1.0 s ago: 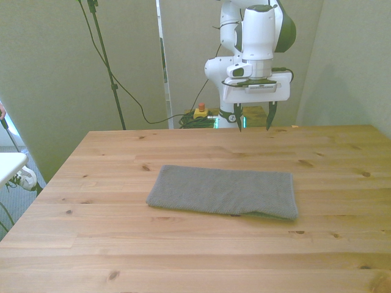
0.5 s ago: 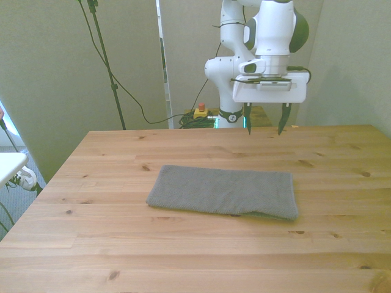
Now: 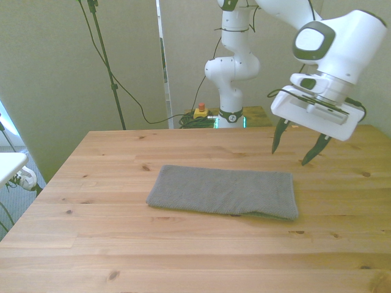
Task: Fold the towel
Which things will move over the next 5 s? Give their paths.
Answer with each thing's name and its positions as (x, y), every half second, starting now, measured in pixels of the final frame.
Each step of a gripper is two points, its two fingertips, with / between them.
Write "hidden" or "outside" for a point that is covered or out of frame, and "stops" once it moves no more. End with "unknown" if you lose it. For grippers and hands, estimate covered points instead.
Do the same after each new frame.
gray towel: (223, 192) (223, 192) (223, 192) (223, 192) (223, 192) (224, 191) (225, 190) (225, 187) (216, 184) (206, 179) (192, 178)
gripper: (274, 151)/(302, 161) (293, 167)/(317, 184) (284, 179)/(307, 197) (273, 180)/(294, 198) (269, 180)/(291, 198) (271, 184)/(286, 197) (277, 186)/(285, 193) (279, 172)/(280, 172) (254, 153)/(255, 154) (225, 140)/(226, 140) (183, 146)/(184, 146)

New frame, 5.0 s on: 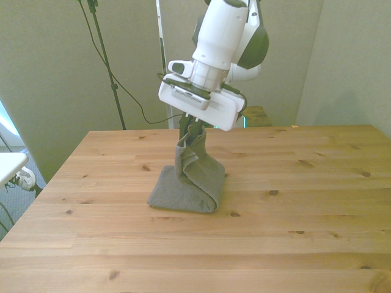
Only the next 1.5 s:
gray towel: (192, 178) (188, 181) (184, 184) (181, 186)
gripper: (183, 146)/(184, 146) (170, 165)/(170, 165) (163, 164)/(168, 166) (173, 151)/(187, 158)

